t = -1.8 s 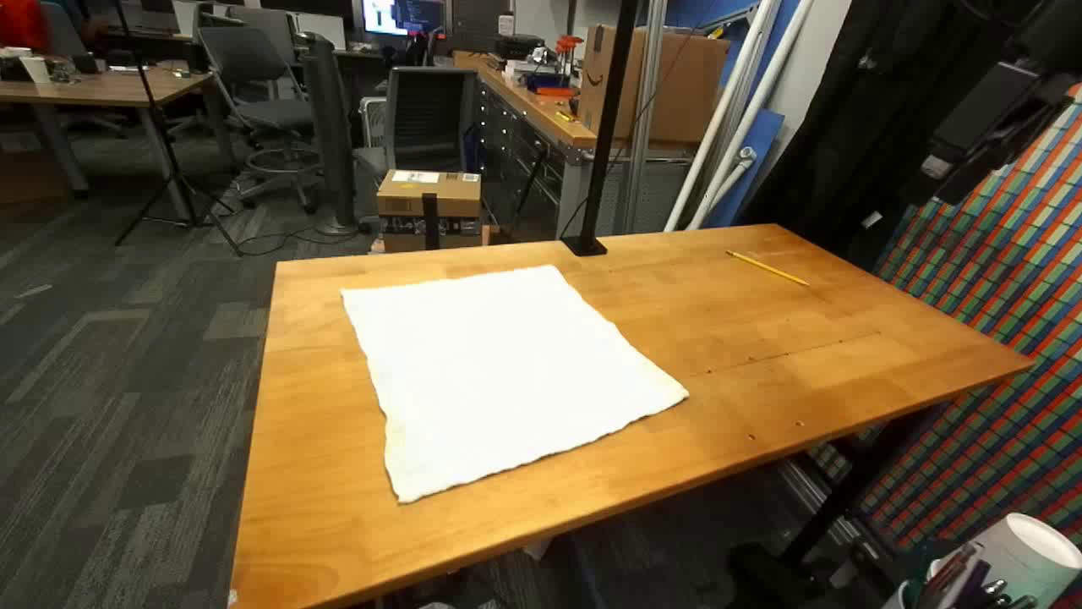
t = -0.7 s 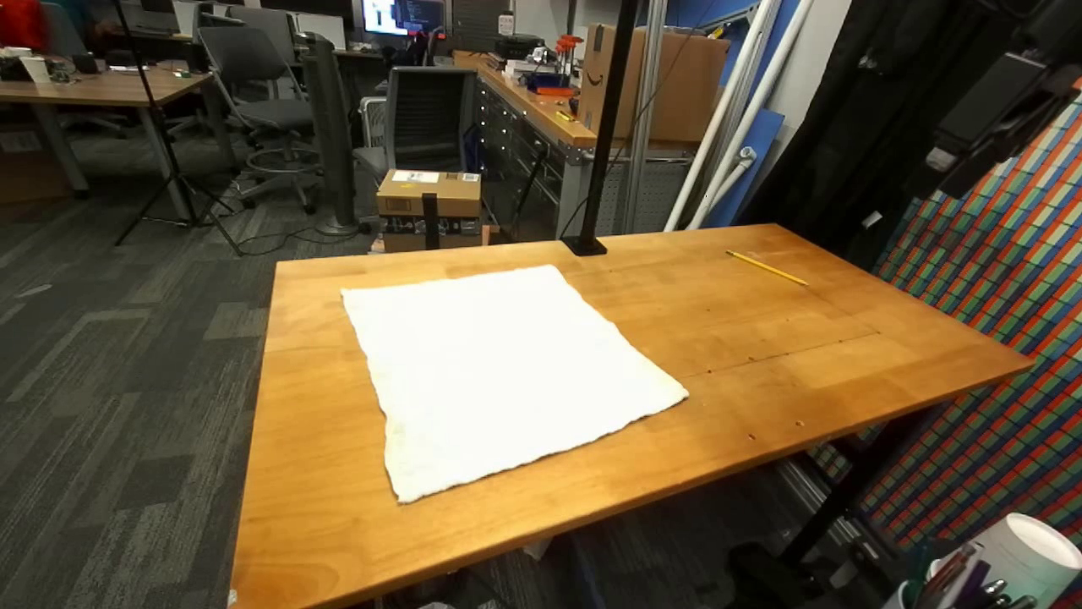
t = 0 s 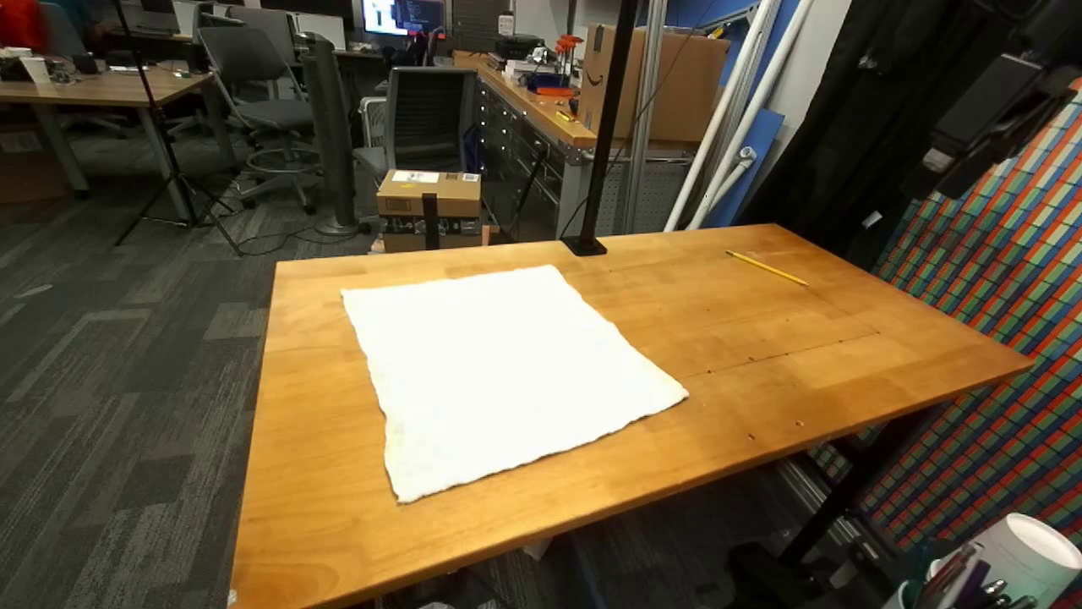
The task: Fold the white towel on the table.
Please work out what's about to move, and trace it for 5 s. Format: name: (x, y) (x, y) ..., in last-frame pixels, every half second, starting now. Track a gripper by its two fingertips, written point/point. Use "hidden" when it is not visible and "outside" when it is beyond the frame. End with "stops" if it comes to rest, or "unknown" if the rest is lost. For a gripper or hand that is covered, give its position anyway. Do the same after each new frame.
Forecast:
gripper: (947, 194)/(913, 197) (891, 169)/(855, 175) (802, 155)/(767, 167) (743, 211)/(710, 224) (717, 274)/(683, 294) (717, 335)/(685, 366) (696, 332)/(666, 367) (692, 348)/(661, 382) (683, 347)/(652, 380) (683, 356)/(652, 387) (684, 366)/(654, 397)

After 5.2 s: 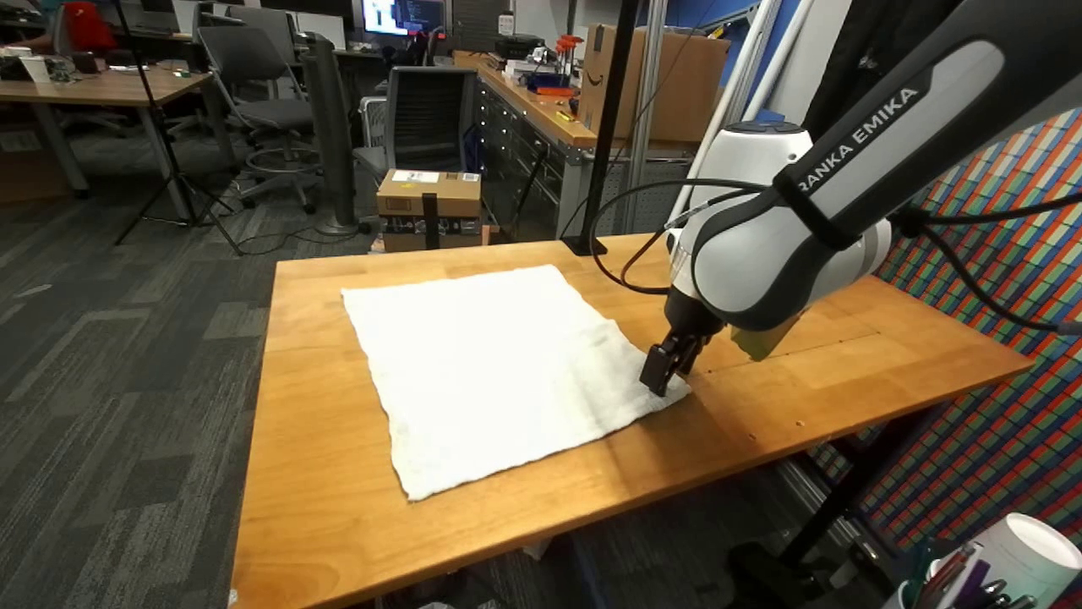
white towel: (499, 367) (508, 364) (510, 363) (508, 362) (502, 355) (484, 337) (470, 326) (463, 328) (453, 329) (442, 328) (438, 327)
gripper: (681, 370)/(655, 396) (678, 374)/(671, 382) (679, 373)/(677, 376) (665, 331)/(663, 334) (627, 285)/(625, 288) (592, 184)/(590, 187) (521, 177)/(519, 181) (464, 208)/(463, 212) (429, 198)/(429, 202) (380, 202)/(379, 205) (396, 202)/(394, 204)

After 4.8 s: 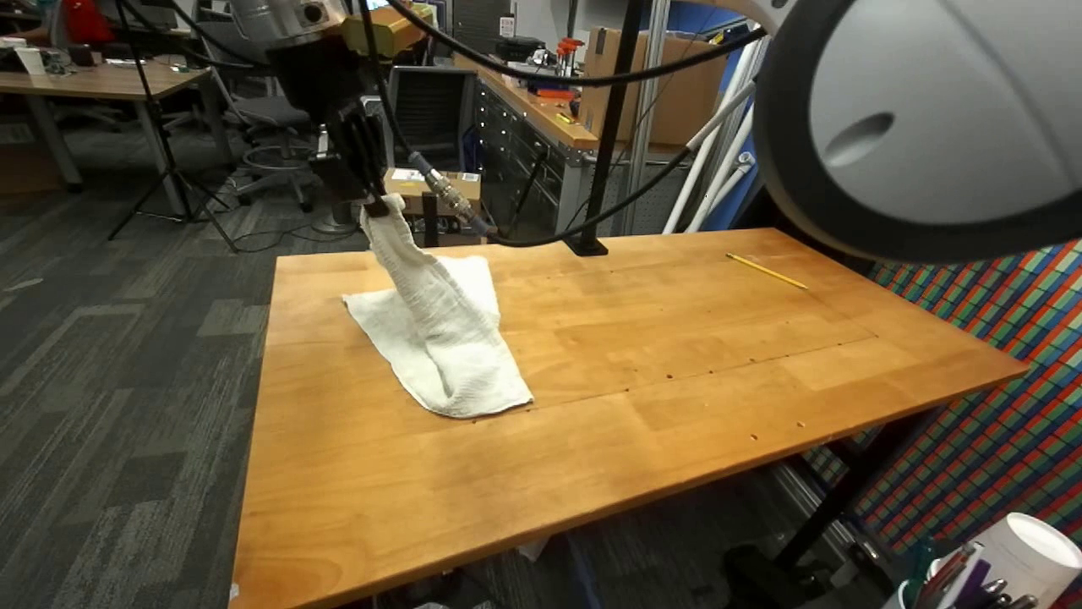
gripper: (386, 212)/(384, 215) (405, 176)/(402, 177) (390, 182)/(387, 183) (392, 226)/(385, 229) (420, 207)/(393, 219) (465, 171)/(432, 184) (496, 180)/(465, 193) (501, 201)/(470, 214) (504, 220)/(474, 234) (511, 231)/(483, 247) (504, 245)/(475, 261)

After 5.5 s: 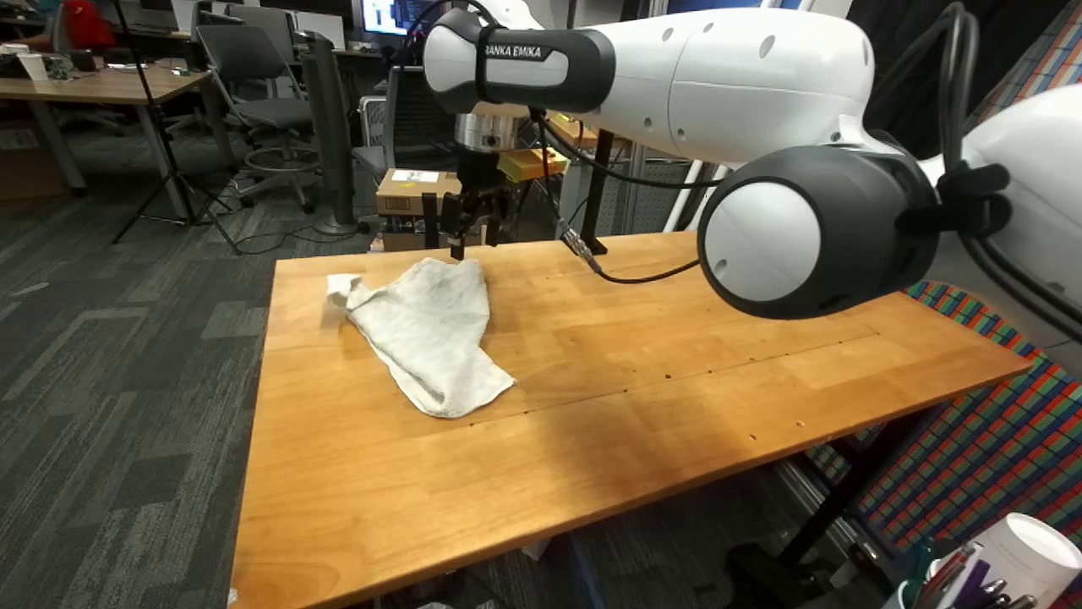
white towel: (431, 330) (431, 330) (431, 330) (431, 330) (431, 330) (433, 329) (441, 319) (449, 305) (451, 298) stops
gripper: (493, 246)/(461, 259) (495, 249)/(464, 262) (494, 262)/(463, 276) (494, 274)/(463, 288) (488, 285)/(469, 295) (481, 288)/(480, 288) (478, 254)/(478, 254) (472, 216)/(472, 216) (457, 209)/(456, 210) (465, 210)/(464, 211) (466, 211)/(466, 212)

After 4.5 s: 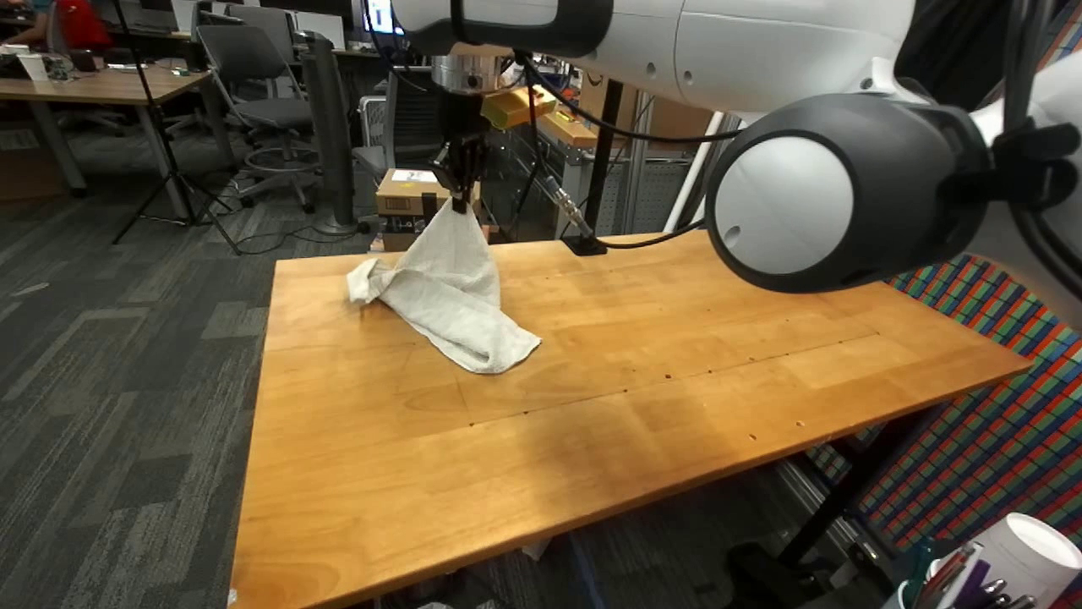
white towel: (451, 298) (457, 301) (462, 304) (467, 307) (470, 310) (471, 314) (467, 318) (459, 323) (454, 334) stops
gripper: (464, 210)/(464, 211) (466, 211)/(465, 211) (480, 225)/(480, 225) (507, 243)/(506, 244) (517, 245)/(516, 246) (500, 256)/(499, 257) (463, 286)/(462, 287) (427, 313)/(427, 314) (408, 334)/(402, 345) (404, 323)/(383, 359) (404, 322)/(382, 362)

